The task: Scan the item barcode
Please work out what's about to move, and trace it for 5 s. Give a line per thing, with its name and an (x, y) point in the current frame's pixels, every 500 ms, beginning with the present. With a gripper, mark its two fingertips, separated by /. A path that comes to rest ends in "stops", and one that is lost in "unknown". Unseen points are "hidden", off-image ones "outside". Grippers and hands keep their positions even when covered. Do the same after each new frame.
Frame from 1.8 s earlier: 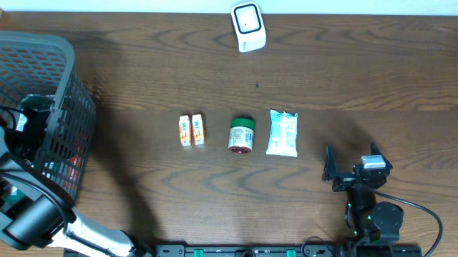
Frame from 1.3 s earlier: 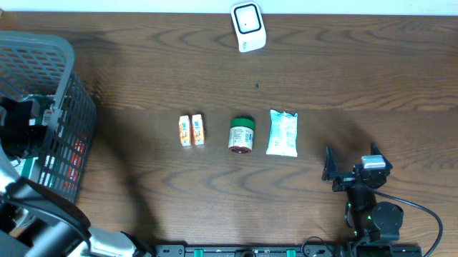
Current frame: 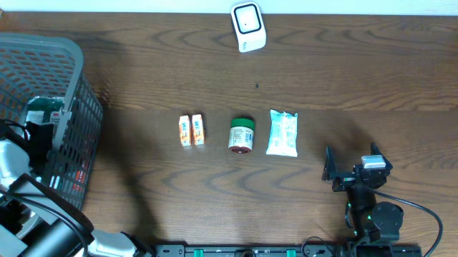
large green 3M pouch: (35, 146) (36, 146) (37, 146) (38, 145) (36, 145) (34, 144) (30, 143) (11, 121) hidden (82, 68) (113, 78)
red stick sachet: (79, 163) (76, 163) (74, 162) (70, 158) (62, 152) (54, 149) (47, 150) hidden hidden (86, 41) (119, 69)
robot's left gripper: (48, 167)/(82, 162) (51, 167)/(75, 163) (41, 163)/(74, 157) (44, 164)/(79, 163) (34, 158)/(70, 158) (29, 157)/(66, 157) (41, 158)/(43, 158) (13, 135)/(17, 134) outside (45, 71)/(50, 72) (124, 83)/(127, 83)

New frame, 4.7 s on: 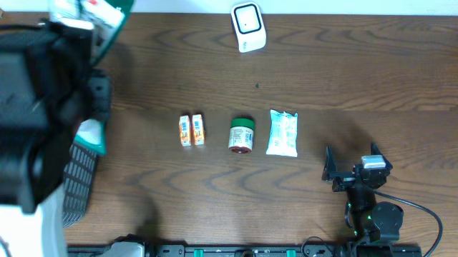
large green 3M pouch: (82, 68) (135, 84) (149, 95) (147, 105) (145, 116) (142, 120) stops
red stick sachet: (86, 41) (141, 87) (157, 96) (165, 107) (173, 118) (176, 123) stops
robot's left gripper: (86, 73)/(91, 73) (135, 91)/(137, 91) (149, 98)/(152, 98) (149, 110)/(151, 110) (137, 111)/(158, 114) (116, 82)/(141, 85) (71, 77)/(101, 82) (86, 100)/(104, 103) (81, 99)/(110, 102) (81, 98)/(117, 101) (81, 98)/(117, 101)

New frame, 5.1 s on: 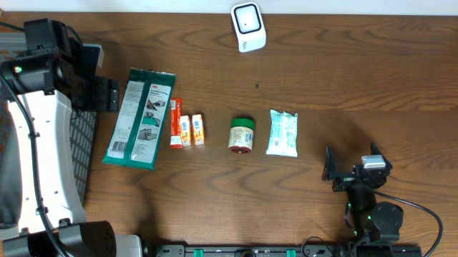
robot's left gripper: (81, 98)/(117, 101) (81, 98)/(117, 101) (81, 91)/(117, 94) (108, 107)/(140, 100) (119, 109)/(150, 102) stops
robot's right gripper: (329, 147)/(369, 144) (329, 147)/(369, 144) (329, 147)/(369, 144) (329, 147)/(369, 144) (329, 147)/(369, 144) (329, 147)/(369, 144) (329, 147)/(369, 144) (329, 147)/(369, 144) (329, 147)/(369, 144) (329, 147)/(369, 144) (338, 143)/(379, 141)

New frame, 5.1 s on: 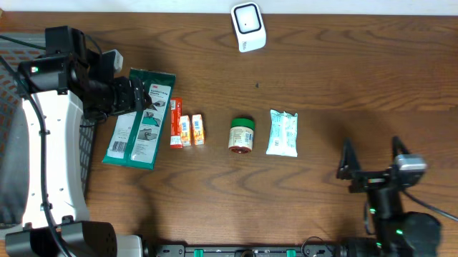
pale mint wipes packet: (283, 133) (283, 133) (283, 133) (283, 133) (283, 134) (283, 134) (283, 134) (278, 140) (295, 127) (295, 129) (293, 133)
robot's right gripper: (347, 139)/(391, 137) (354, 109)/(400, 111) (327, 104)/(357, 109) (302, 111)/(321, 114) (281, 117)/(297, 119) (278, 121)/(291, 122) (278, 128)/(292, 129) (278, 132)/(278, 132) (305, 116)/(305, 116) (299, 122)/(299, 122) (298, 124)/(298, 124)

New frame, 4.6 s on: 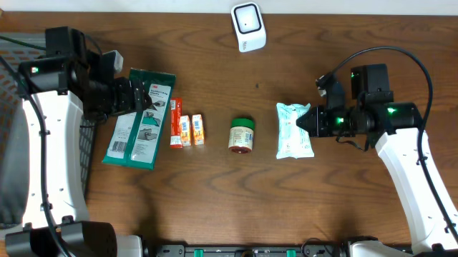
pale mint wipes packet: (294, 131) (294, 135) (302, 132) (328, 88) (313, 61) (263, 52) (242, 33) (231, 14) (236, 14) (246, 17) hidden
robot's right gripper: (299, 122)/(299, 122) (296, 125)/(296, 125) (304, 123)/(304, 123) (344, 73)/(344, 73) (323, 40)/(323, 40) (277, 49)/(277, 49) (244, 28)/(244, 28) (221, 5)/(221, 5) outside (239, 17)/(239, 17) (240, 18)/(240, 18)

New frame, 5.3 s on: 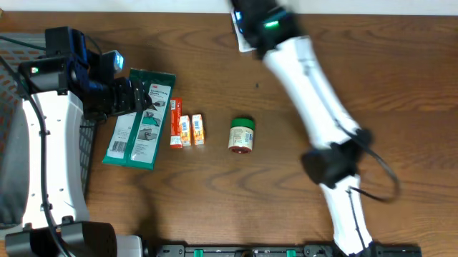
pale mint wipes packet: hidden (355, 79) (375, 112) (384, 126) stops
robot's right gripper: (270, 14)/(270, 14) (361, 77)/(361, 77) (387, 121)/(413, 127) (382, 96)/(414, 109) (292, 88)/(317, 98) (236, 114)/(265, 119) (225, 120)/(255, 122) (222, 119)/(251, 117) (224, 123)/(249, 117) (228, 130)/(250, 121) (231, 128)/(260, 121)

